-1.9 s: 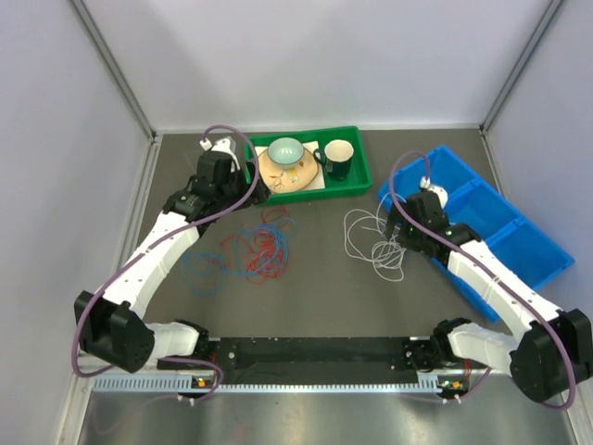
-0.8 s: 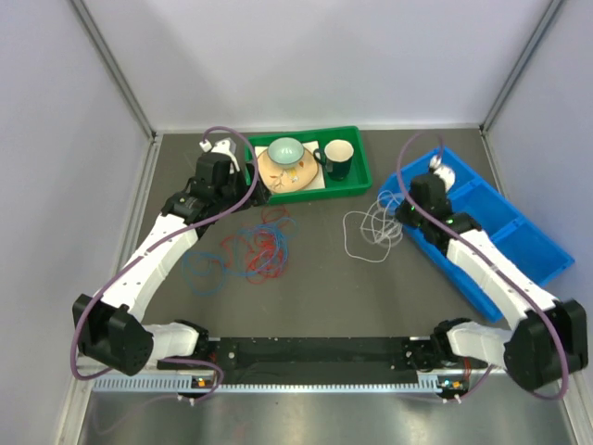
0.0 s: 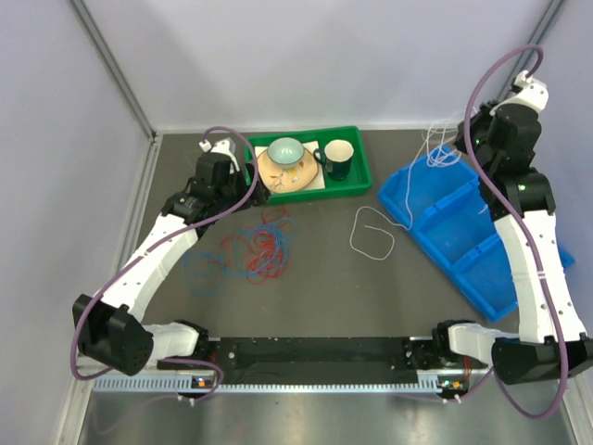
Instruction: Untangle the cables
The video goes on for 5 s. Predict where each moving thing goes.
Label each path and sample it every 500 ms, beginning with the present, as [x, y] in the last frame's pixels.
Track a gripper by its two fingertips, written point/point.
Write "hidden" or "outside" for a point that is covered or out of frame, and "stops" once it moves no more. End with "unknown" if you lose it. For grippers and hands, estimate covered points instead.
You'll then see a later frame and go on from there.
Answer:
white cable: [422, 184] [422, 162] [422, 173] [426, 166] [433, 153] [435, 160] [441, 171] [445, 179] [437, 189] [422, 199] [418, 208]
robot's right gripper: [463, 124]/[463, 124] [444, 104]/[444, 104] [448, 130]/[448, 130] [457, 120]/[457, 120] [473, 99]/[473, 99] [468, 113]/[468, 113] [470, 115]/[470, 115] [491, 143]/[491, 143] [476, 144]/[476, 144] [446, 164]/[446, 164] [427, 165]/[448, 175]

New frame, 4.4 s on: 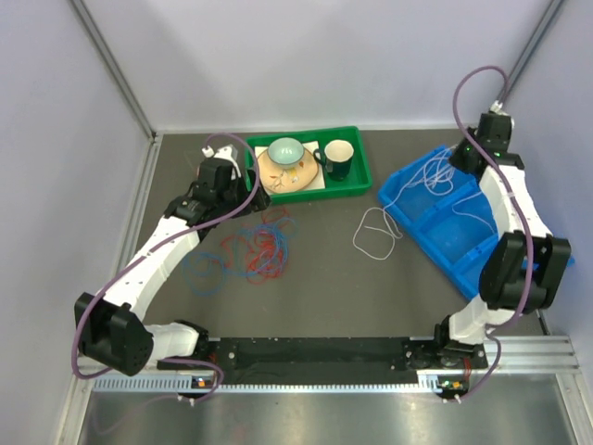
white cable: [423, 197] [418, 206] stops
robot's right gripper: [451, 160]/[451, 160] [429, 167]/[447, 177] [451, 151]/[473, 163] [451, 205]/[466, 216] [455, 189]/[463, 196] [459, 191]/[459, 191] [454, 151]/[454, 151] [453, 160]/[462, 166] [450, 180]/[459, 186] [455, 179]/[465, 186] [456, 184]/[461, 187]

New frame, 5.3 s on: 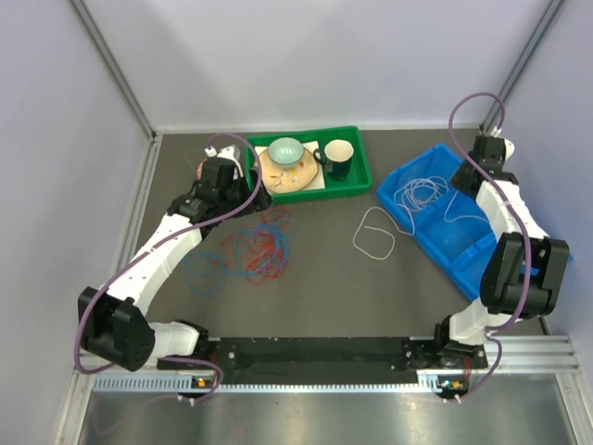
white cable: [417, 208] [417, 204] [417, 200] [416, 198] [411, 203] [410, 205] [410, 205] [412, 204] [418, 195] [425, 188] [427, 191]
robot's right gripper: [455, 183]/[461, 187] [458, 184]/[458, 184] [458, 132]/[458, 132] [433, 135]/[433, 135] [414, 175]/[414, 176] [418, 151]/[442, 163] [361, 223]/[384, 226] [358, 226]/[367, 227] [375, 193]/[375, 193] [426, 136]/[426, 136] [427, 172]/[427, 172]

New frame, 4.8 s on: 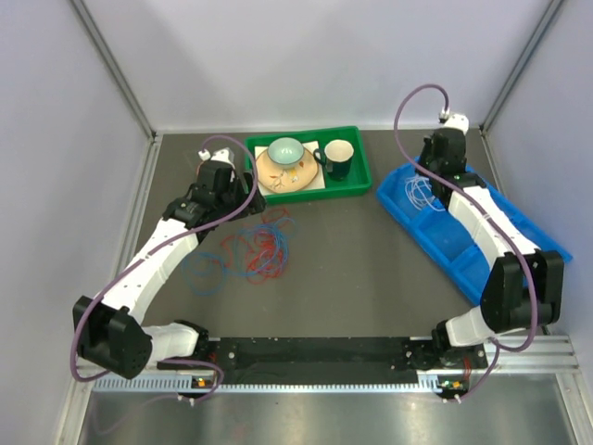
white cable: [427, 191] [427, 190] [426, 189] [424, 189] [423, 189] [423, 189] [422, 189] [421, 188] [417, 184] stops
robot's right gripper: [424, 160]/[424, 160] [424, 169]/[425, 169] [414, 153]/[434, 160] [430, 182]/[446, 189] [428, 189]/[443, 197] [428, 188]/[442, 196] [439, 188]/[455, 197] [431, 190]/[446, 199] [427, 187]/[442, 195] stops

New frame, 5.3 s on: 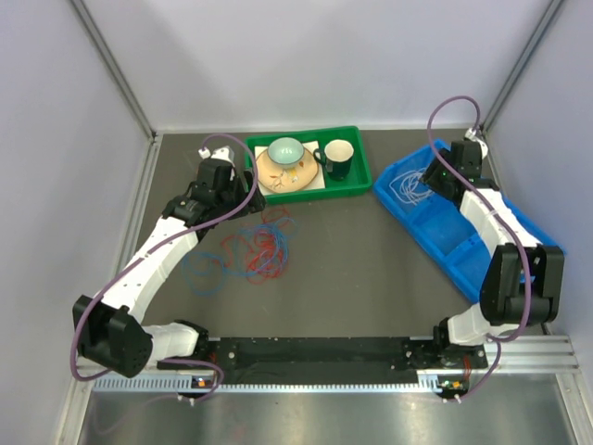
blue cable: [241, 255] [241, 255] [241, 255] [244, 254] [248, 253] [255, 251] [267, 249] [274, 250] [266, 254] stops
robot's left gripper: [239, 209]/[264, 202] [234, 209]/[260, 201] [219, 222]/[246, 213] [219, 221]/[246, 212] [220, 222]/[247, 212] [251, 230]/[276, 224] [284, 243]/[291, 242] [289, 233]/[289, 233] [269, 232]/[295, 228] [243, 226]/[271, 216] [241, 232]/[269, 222]
robot's right gripper: [422, 179]/[436, 187] [397, 168]/[415, 175] [308, 213]/[330, 211] [290, 223]/[306, 220] [298, 223]/[298, 223] [336, 205]/[336, 205] [376, 202]/[376, 202] [421, 198]/[421, 198] [341, 227]/[365, 228] [307, 243]/[334, 241] [314, 240]/[314, 240]

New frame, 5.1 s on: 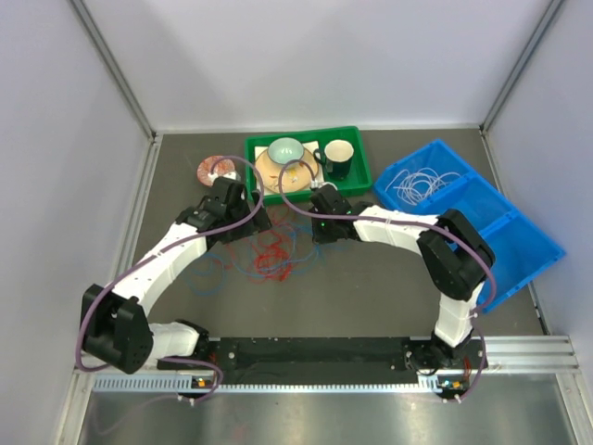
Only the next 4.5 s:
blue cable: [263, 255] [263, 254] [265, 255] [284, 244] [297, 242] [313, 241] [313, 247] [313, 249] [315, 249] [310, 240]
red cable: [266, 249] [267, 251] [266, 252] [292, 241] [303, 241] [311, 242] [313, 244] [314, 245] [315, 243] [298, 238]
robot's left gripper: [243, 234]/[271, 225] [286, 246]/[296, 245] [286, 241]/[286, 241] [265, 223]/[265, 223] [234, 226]/[234, 226] [218, 243]/[218, 243] [249, 228]/[275, 221] [305, 246]/[328, 248] [325, 240]/[325, 240] [267, 220]/[267, 220]
robot's right gripper: [314, 240]/[314, 240] [315, 234]/[315, 234] [332, 237]/[332, 237] [374, 205]/[374, 205] [398, 199]/[398, 199] [426, 174]/[426, 174] [400, 186]/[400, 186] [405, 185]/[405, 185] [407, 188]/[407, 188] [434, 168]/[434, 168]

